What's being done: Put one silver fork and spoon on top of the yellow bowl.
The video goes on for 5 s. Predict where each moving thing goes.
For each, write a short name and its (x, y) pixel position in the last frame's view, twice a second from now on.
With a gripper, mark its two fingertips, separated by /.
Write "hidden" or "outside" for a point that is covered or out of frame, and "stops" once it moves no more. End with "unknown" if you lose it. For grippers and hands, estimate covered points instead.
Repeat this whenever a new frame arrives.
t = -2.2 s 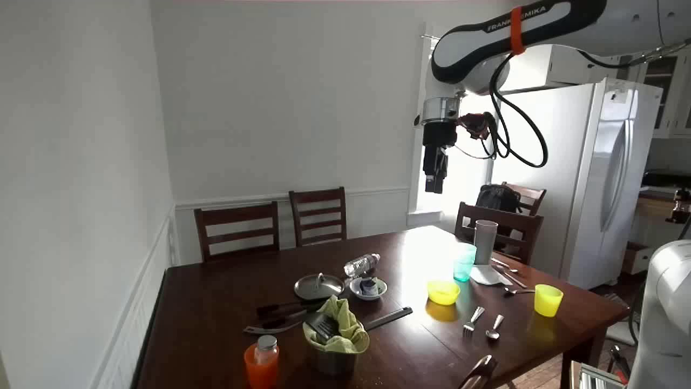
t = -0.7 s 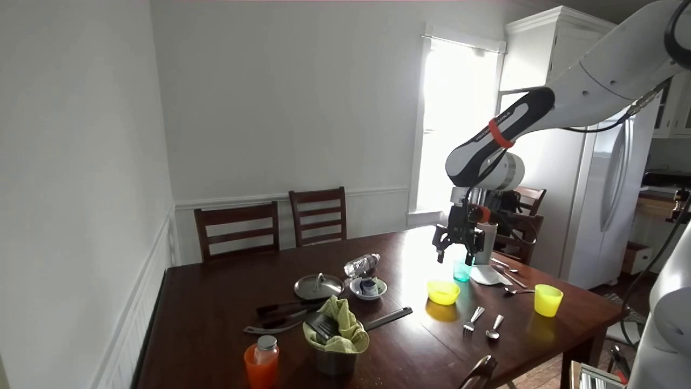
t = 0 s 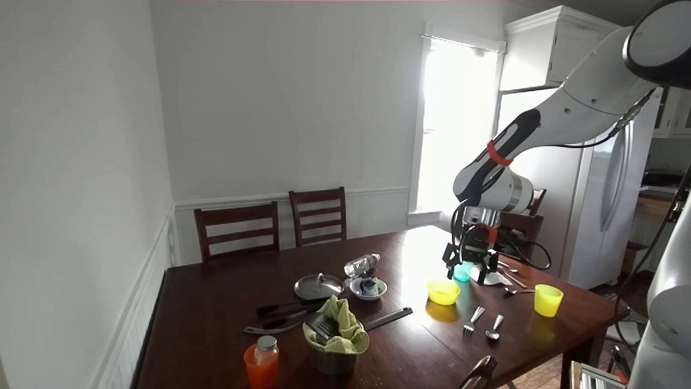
gripper: (479, 283)/(451, 279) (488, 294)/(458, 289) (495, 305)/(464, 301) (496, 310)/(466, 307) (494, 316)/(465, 312) (485, 319)/(461, 315) (478, 321)/(468, 319) (484, 320)/(462, 316) (478, 321)/(466, 319) (472, 318)/(469, 317) (472, 312)/(468, 311)

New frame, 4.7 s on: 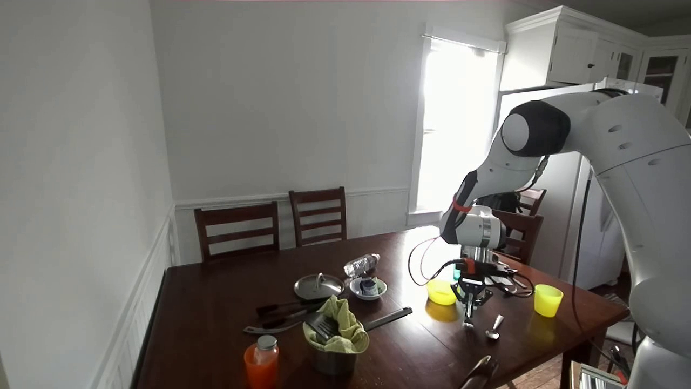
silver fork: (470, 314) (471, 305) (468, 291) (460, 280) (453, 275) (447, 279) (441, 279) (435, 279) stops
gripper: (471, 316)/(468, 315) (472, 308)/(469, 308) (469, 296)/(466, 295) (461, 284)/(458, 283) (454, 283)/(451, 282) (448, 284)/(445, 284) (440, 284)/(437, 283) stops

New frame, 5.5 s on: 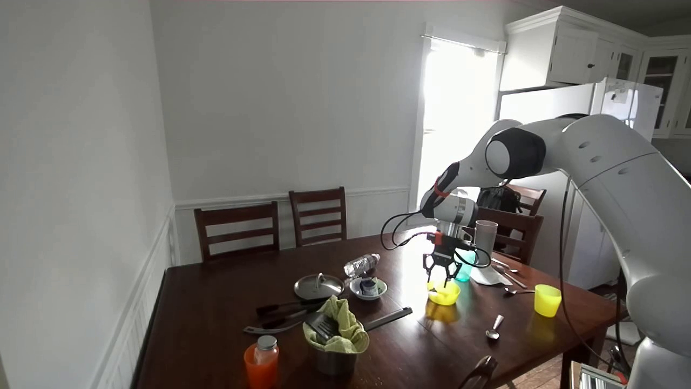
gripper: (445, 287)/(430, 283) (459, 288)/(433, 282) (483, 290)/(455, 285) (514, 303)/(482, 297) (520, 310)/(488, 303) (515, 319)/(483, 312) (510, 327)/(482, 320) (503, 328)/(491, 325) (503, 329)/(493, 326) (509, 330)/(487, 324) (495, 327)/(490, 325)

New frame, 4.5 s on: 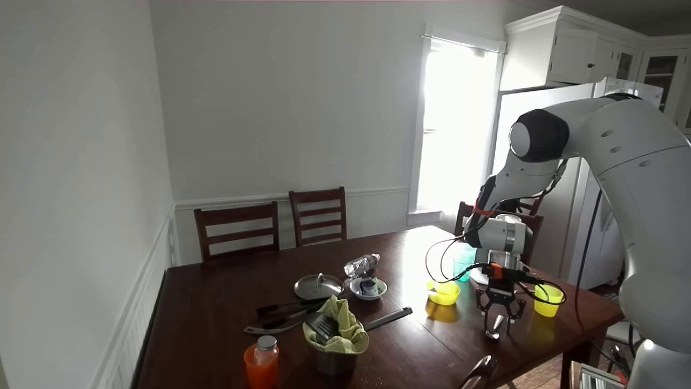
silver spoon: (494, 328) (492, 327) (493, 322) (486, 294) (476, 284) (463, 283) (454, 282) (448, 284) stops
gripper: (508, 330)/(488, 325) (495, 326)/(491, 325) (495, 322)/(492, 321) (491, 295)/(488, 294) (474, 280)/(472, 279) (461, 285)/(458, 284) (455, 286)/(453, 285) (451, 286)/(448, 285) (449, 288)/(447, 287) (449, 288)/(446, 287) (456, 290)/(440, 283)

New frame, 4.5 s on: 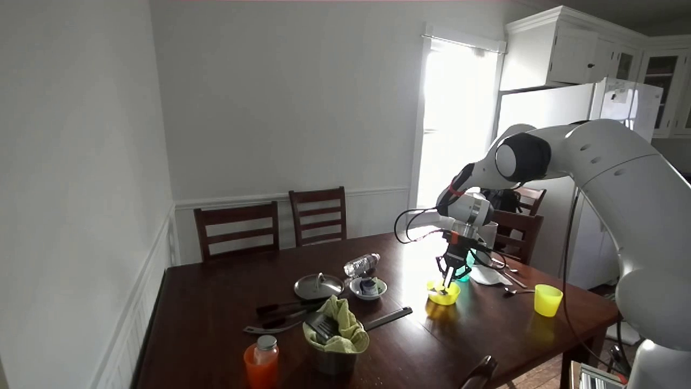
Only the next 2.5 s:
gripper: (449, 288)/(445, 287) (456, 290)/(439, 283) (460, 284)/(436, 276) (471, 270)/(445, 267) (474, 261)/(448, 260) (478, 257)/(452, 255)

